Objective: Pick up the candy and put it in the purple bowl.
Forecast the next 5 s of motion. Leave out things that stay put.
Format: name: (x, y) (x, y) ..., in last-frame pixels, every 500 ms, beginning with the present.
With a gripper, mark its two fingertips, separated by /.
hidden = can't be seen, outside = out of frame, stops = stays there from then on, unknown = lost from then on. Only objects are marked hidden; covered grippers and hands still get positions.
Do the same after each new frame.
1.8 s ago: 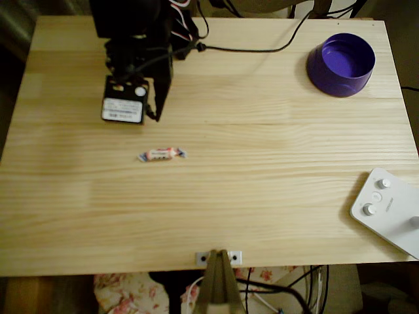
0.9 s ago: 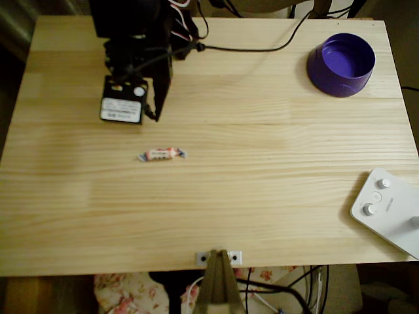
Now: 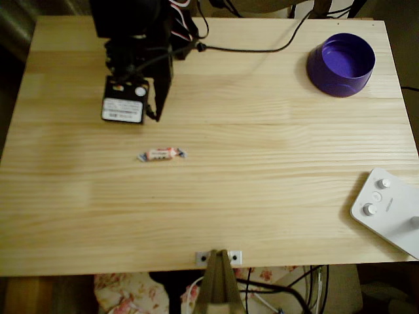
gripper: (157, 122)/(157, 121) (157, 122)/(157, 121) (157, 122)/(157, 121) (155, 121)/(155, 121) (142, 117)/(142, 117) (128, 128)/(128, 128) (140, 143)/(140, 143) (159, 131)/(158, 133) (161, 131)/(158, 141) (164, 138)/(160, 151) (164, 141)/(159, 154)

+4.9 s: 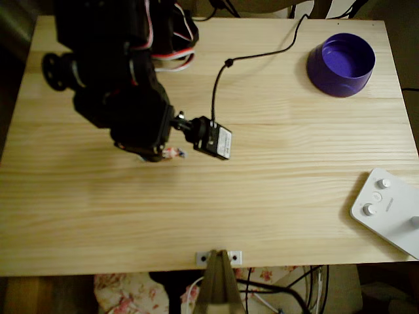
wrapped candy: (162, 154) (160, 151) (158, 148) (159, 145) (161, 133) (169, 113) (192, 79) (212, 48) hidden hidden hidden
gripper: (164, 140)/(159, 153) (164, 145)/(159, 157) (166, 143)/(160, 155) (166, 148)/(163, 152) (165, 133)/(161, 137) (175, 118)/(170, 122) (193, 88)/(187, 92) (229, 32)/(223, 37) outside outside outside

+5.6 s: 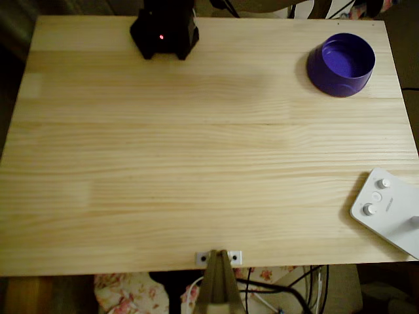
wrapped candy: (371, 7) (368, 21) (362, 39) (346, 61) (340, 66) stops
gripper: (379, 5)/(377, 12) (377, 23)/(375, 29) (374, 31)/(373, 38) (374, 32)/(371, 44) (362, 41)/(362, 41) (327, 61)/(327, 61) (252, 89)/(252, 89) (181, 116)/(180, 116) (158, 121)/(158, 121) stops

